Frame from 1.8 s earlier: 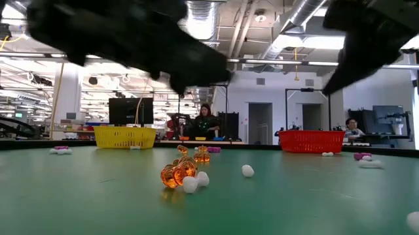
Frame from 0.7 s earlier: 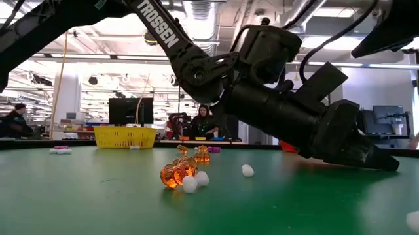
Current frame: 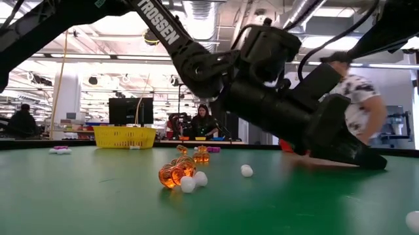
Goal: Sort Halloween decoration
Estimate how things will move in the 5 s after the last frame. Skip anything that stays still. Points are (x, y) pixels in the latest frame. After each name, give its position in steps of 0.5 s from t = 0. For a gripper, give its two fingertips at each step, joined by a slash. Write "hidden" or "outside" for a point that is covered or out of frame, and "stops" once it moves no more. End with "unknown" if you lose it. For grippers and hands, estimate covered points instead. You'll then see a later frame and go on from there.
robot's left gripper: (375, 183)/(376, 184) (316, 84)/(316, 84) (63, 41)/(62, 39) outside outside (74, 58)/(67, 47) (176, 109)/(178, 108) (198, 135)/(199, 136) (196, 146)/(195, 148) (195, 152)/(193, 153) (196, 150)/(196, 150)
robot's right gripper: (347, 55)/(347, 56) (347, 54)/(346, 55) (343, 60)/(342, 61) (336, 59)/(336, 60) (335, 60)/(335, 61) (335, 60)/(335, 61) (335, 59)/(334, 60) (337, 62)/(337, 62) (339, 77)/(338, 77) (329, 79)/(329, 79) (329, 79)/(329, 79)

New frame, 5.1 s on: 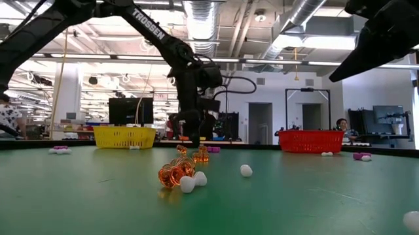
robot's left gripper: (197, 147)/(197, 147) (186, 108)/(186, 108) (100, 60)/(100, 60) outside outside outside (88, 76)/(71, 58) (213, 126)/(210, 126) (209, 146)/(203, 148) (199, 173)/(192, 178) (205, 164)/(202, 167)
robot's right gripper: (329, 79)/(329, 79) (330, 79)/(330, 80) (328, 78)/(328, 78) (316, 76)/(317, 76) (317, 77)/(317, 77) (318, 77)/(318, 77) (317, 77)/(317, 77) (318, 77)/(318, 77) (319, 78)/(319, 78) (319, 82)/(319, 82) (319, 82)/(319, 82)

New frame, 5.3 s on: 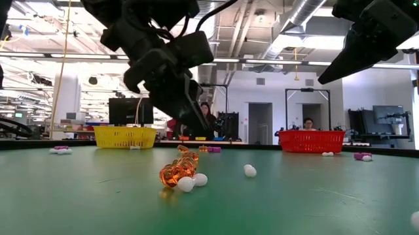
translucent orange pumpkin: (191, 157) (191, 157) (190, 157) (188, 157) (188, 157) hidden hidden hidden (319, 151) stops
robot's left gripper: (209, 132)/(204, 132) (202, 139)/(194, 139) (194, 158)/(186, 161) (187, 162)/(176, 165) (178, 166)/(173, 167) (227, 130)/(225, 131) (286, 108)/(288, 108) (308, 117)/(312, 117) (291, 105)/(297, 105) (192, 78)/(191, 72) (147, 52)/(143, 40)
robot's right gripper: (319, 81)/(319, 82) (319, 82)/(319, 82) (319, 81)/(318, 81) (319, 81)/(319, 81) (319, 81)/(319, 81) (319, 81)/(319, 81) (319, 82)/(319, 82) (320, 82)/(319, 83) (325, 83)/(325, 83) (325, 93)/(325, 93) (312, 122)/(313, 122)

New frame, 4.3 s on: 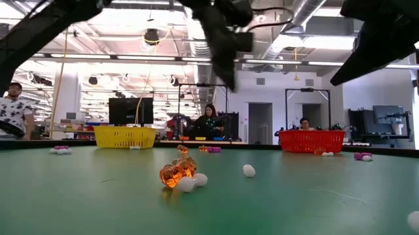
translucent orange pumpkin: (319, 151) (319, 151) (319, 151) (319, 151) (319, 151) (319, 151) hidden hidden (302, 150) stops
robot's left gripper: (238, 90)/(240, 87) (150, 65)/(144, 60) (127, 30)/(114, 13) (116, 29)/(99, 14) (116, 32)/(99, 16) stops
robot's right gripper: (330, 83)/(329, 84) (313, 114)/(314, 114) (312, 126)/(320, 128) (310, 136)/(325, 137) (315, 157)/(329, 155) (315, 157)/(324, 156) (302, 139)/(308, 139) (294, 122)/(300, 122) (298, 149)/(312, 146) (292, 154)/(307, 151) (296, 155)/(303, 154)

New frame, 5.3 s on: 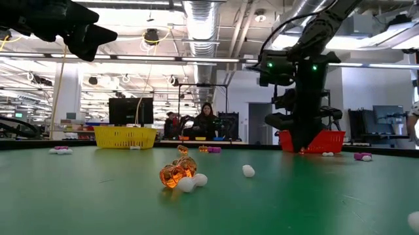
translucent orange pumpkin: (302, 150) (298, 123) (302, 116) hidden hidden hidden hidden hidden hidden hidden hidden
robot's right gripper: (296, 153)/(301, 152) (292, 123)/(296, 122) (299, 117)/(304, 115) (296, 119)/(307, 112) (332, 117)/(336, 113) outside outside outside outside (289, 101)/(289, 102) (382, 129)/(379, 134)

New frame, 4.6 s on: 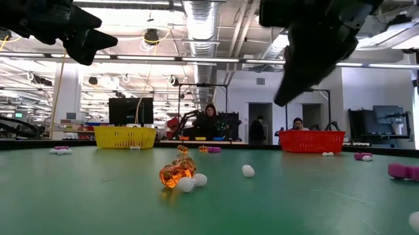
purple toy bone: (407, 172) (405, 172) (404, 172) (402, 172) (342, 161) (282, 150) (263, 159) (256, 163) stops
robot's right gripper: (280, 103)/(280, 103) (395, 129)/(390, 136) outside/(416, 181) (409, 175)/(409, 175) (319, 149)/(319, 149) (286, 140)/(286, 140) (252, 125)/(252, 125) (246, 117)/(245, 118) (237, 120)/(235, 122) (240, 130)/(237, 130) (243, 134)/(239, 134)

